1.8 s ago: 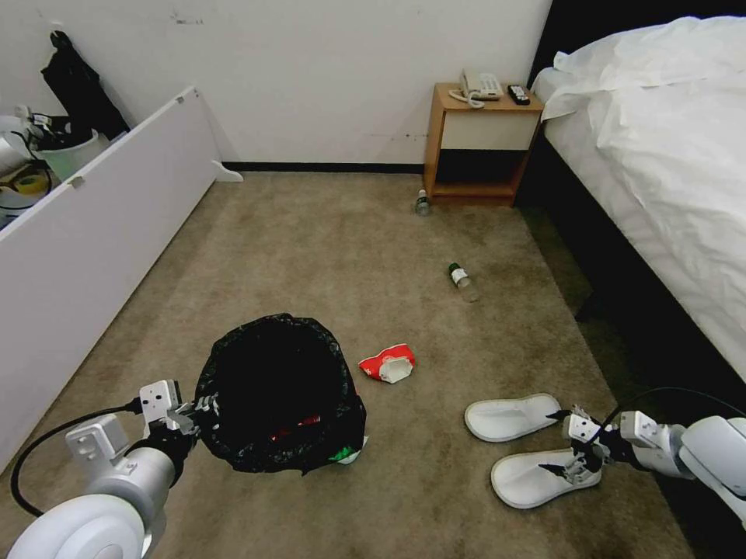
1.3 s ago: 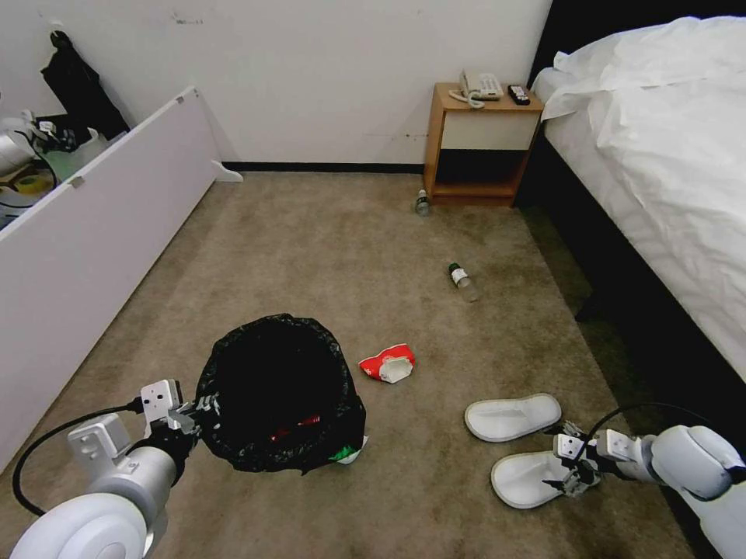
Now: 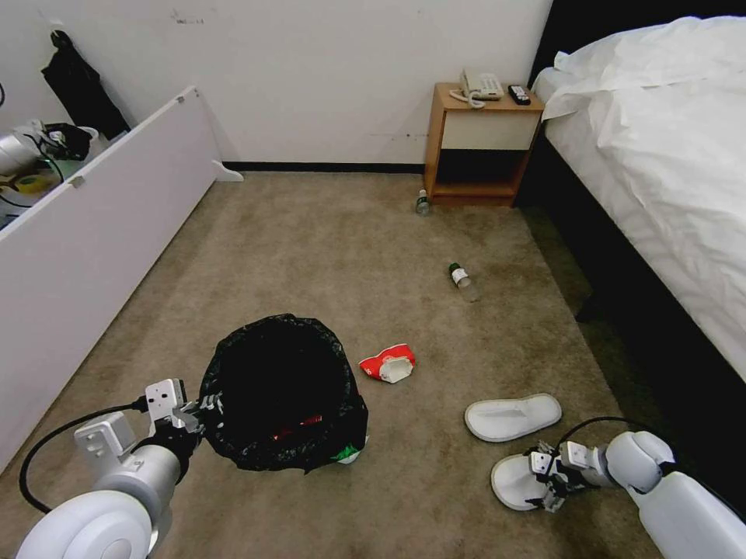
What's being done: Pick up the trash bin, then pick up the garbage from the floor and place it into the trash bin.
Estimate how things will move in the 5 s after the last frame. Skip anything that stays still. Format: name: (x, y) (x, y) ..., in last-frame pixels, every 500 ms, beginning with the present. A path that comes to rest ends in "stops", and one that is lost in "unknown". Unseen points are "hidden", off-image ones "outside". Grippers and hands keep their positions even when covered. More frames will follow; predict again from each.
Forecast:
trash bin with black liner: (284, 392) (284, 392) (284, 391) (288, 396) (295, 404) (317, 421) (345, 437) (364, 443) stops
white slipper: (544, 477) (545, 477) (547, 478) (533, 451) (508, 406) (466, 353) (413, 317) (361, 334) (350, 360) (349, 392) (339, 431)
robot's left gripper: (217, 393) (218, 392) (218, 391) (218, 390) (230, 396) (255, 410) (289, 421) (307, 420) (306, 416) stops
robot's right gripper: (532, 474) (538, 486) (541, 487) (545, 482) (512, 416) (468, 345) (422, 320) (360, 343) (359, 370) (366, 379) (369, 381)

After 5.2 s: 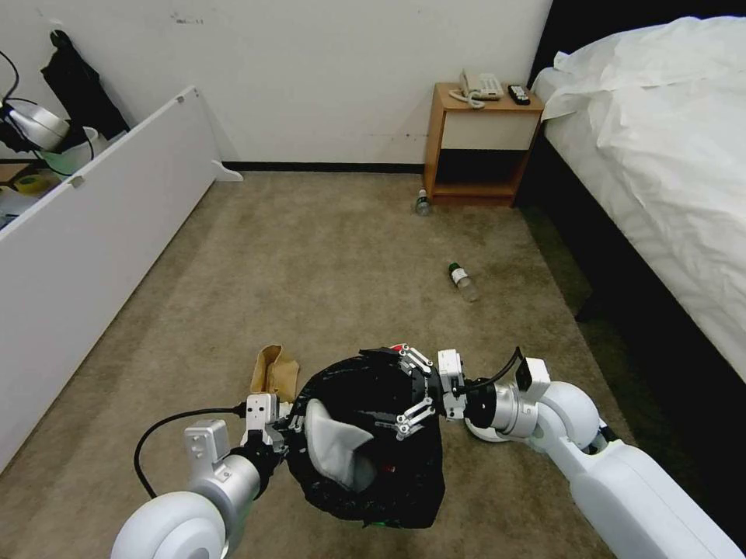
trash bin with black liner: (366, 440) (359, 437) (344, 422) (322, 410) (298, 399) stops
white slipper: (336, 447) (328, 442) (314, 431) (293, 421) (270, 413) stops
robot's left gripper: (306, 413) (305, 412) (281, 399) (258, 390) (232, 388) stops
robot's right gripper: (372, 383) (373, 389) (444, 319) (529, 330) (539, 351) (535, 366) (535, 393) (548, 415) (528, 419) (532, 436) (543, 436)

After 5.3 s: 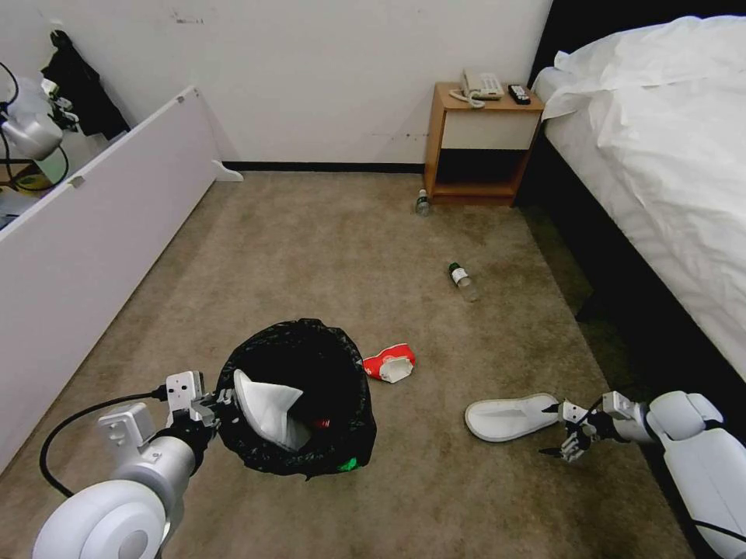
trash bin with black liner: (296, 398) (296, 398) (297, 398) (300, 398) (300, 398) (300, 398) (299, 398) (307, 406) (322, 421) (333, 430) (345, 439)
white slipper: (269, 411) (269, 411) (270, 411) (273, 411) (273, 410) (273, 410) (273, 410) (280, 417) (292, 428) (303, 434) (314, 439)
white slipper: (512, 418) (512, 418) (512, 418) (512, 418) (512, 419) (514, 420) (509, 410) (481, 374) (444, 352) (417, 373) (390, 394)
robot's left gripper: (234, 386) (233, 386) (234, 385) (237, 386) (237, 385) (236, 384) (236, 384) (244, 389) (265, 407) (293, 424) (295, 421)
robot's right gripper: (551, 428) (544, 409) (525, 397) (502, 412) (510, 422) (516, 423) (524, 415) (499, 381) (460, 330) (417, 332) (392, 375)

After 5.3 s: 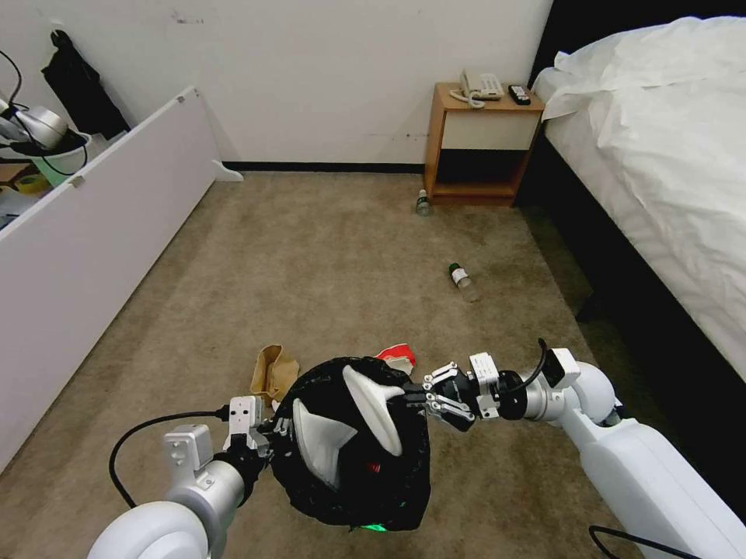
trash bin with black liner: (352, 445) (353, 444) (355, 445) (359, 448) (347, 438) (289, 403) (214, 372) (159, 358) (142, 355) (147, 357) (158, 359)
white slipper: (321, 443) (321, 441) (323, 442) (326, 445) (313, 438) (253, 409) (172, 385) (110, 374) (91, 372) (95, 372) (108, 373)
white slipper: (374, 406) (378, 422) (362, 453) (354, 473) (342, 461) (288, 422) (216, 390) (161, 375) (144, 371) (149, 372) (160, 374)
light blue face mask: hidden hidden hidden hidden hidden (342, 443) (342, 443) (342, 443) (342, 443) (369, 441) (388, 440)
robot's left gripper: (291, 415) (292, 414) (293, 413) (298, 416) (288, 418) (221, 391) (140, 378) (78, 375) (63, 376) (71, 376) (79, 376)
robot's right gripper: (398, 396) (408, 405) (407, 403) (409, 396) (411, 366) (456, 266) (504, 279) (515, 286) (512, 293) (507, 296) (504, 297)

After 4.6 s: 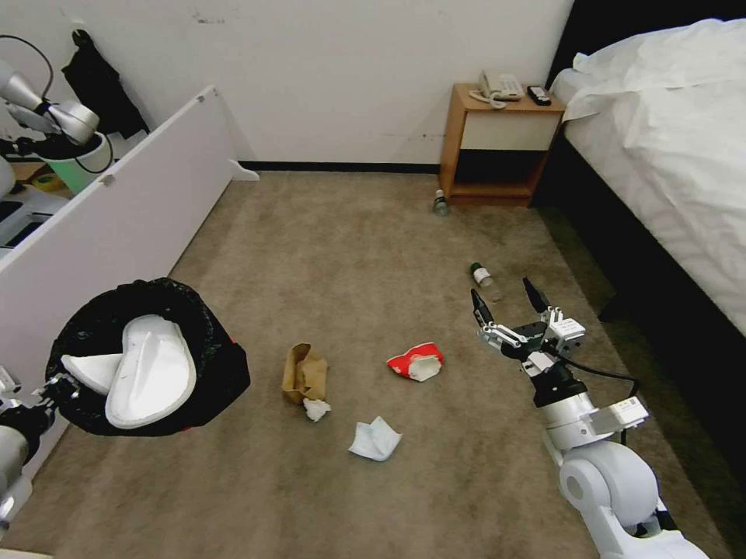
trash bin with black liner: (149, 358) (160, 359) (168, 360) (172, 360) (175, 361) (177, 361) (180, 361) (183, 361) (185, 361) (190, 361) (198, 361)
white slipper: (97, 373) (111, 373) (120, 374) (124, 374) (128, 374) (131, 375) (133, 375) (136, 375) (138, 375) (142, 375) (152, 374)
white slipper: (150, 373) (162, 375) (170, 377) (174, 377) (178, 377) (179, 378) (182, 378) (185, 378) (186, 378) (191, 378) (200, 379)
light blue face mask: (375, 440) (391, 439) (400, 439) (400, 439) (404, 439) (424, 439) (424, 442) (426, 460) (430, 485) stops
robot's left gripper: (72, 376) (80, 376) (97, 376) (97, 376) (103, 375) (105, 376) (108, 376) (111, 375) (113, 375) (117, 373) (129, 371)
robot's right gripper: (506, 296) (504, 297) (502, 297) (498, 296) (498, 298) (498, 298) (497, 297) (497, 298) (497, 298) (483, 315) (430, 372)

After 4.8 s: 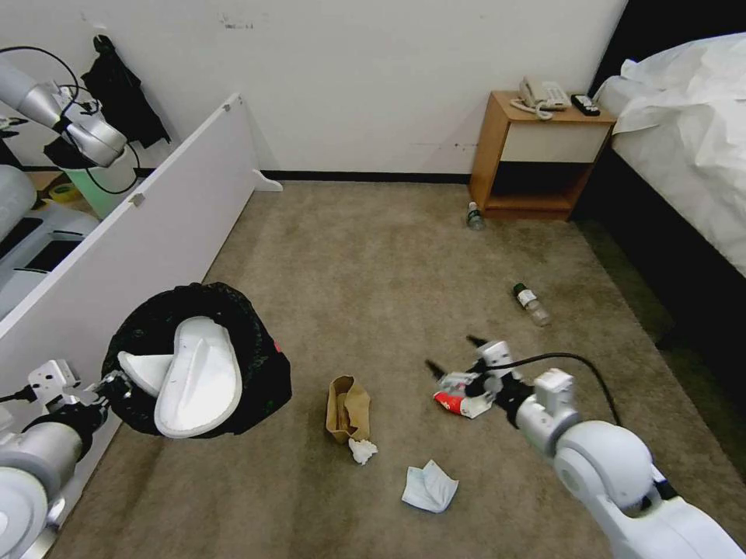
trash bin with black liner: (196, 361) (201, 362) (207, 362) (211, 363) (216, 364) (215, 364) (214, 363) (213, 363) (214, 364) (225, 369) (260, 387)
white slipper: (149, 374) (155, 375) (162, 375) (167, 374) (171, 376) (170, 375) (169, 375) (168, 375) (170, 375) (181, 379) (220, 392)
white slipper: (198, 378) (204, 380) (209, 381) (213, 380) (218, 382) (217, 381) (216, 381) (216, 381) (217, 381) (227, 387) (261, 406)
light blue face mask: (430, 487) (430, 487) (430, 487) (430, 488) (429, 488) (430, 491) (430, 491) (429, 487) (431, 477) (422, 450) (392, 366)
robot's left gripper: (126, 372) (132, 372) (138, 372) (142, 371) (147, 372) (145, 371) (145, 371) (144, 371) (144, 370) (156, 373) (204, 379)
robot's right gripper: (453, 355) (410, 409) (416, 444) (430, 466) (426, 478) (440, 492) (448, 502) (446, 496) (445, 492) (435, 464) (398, 370)

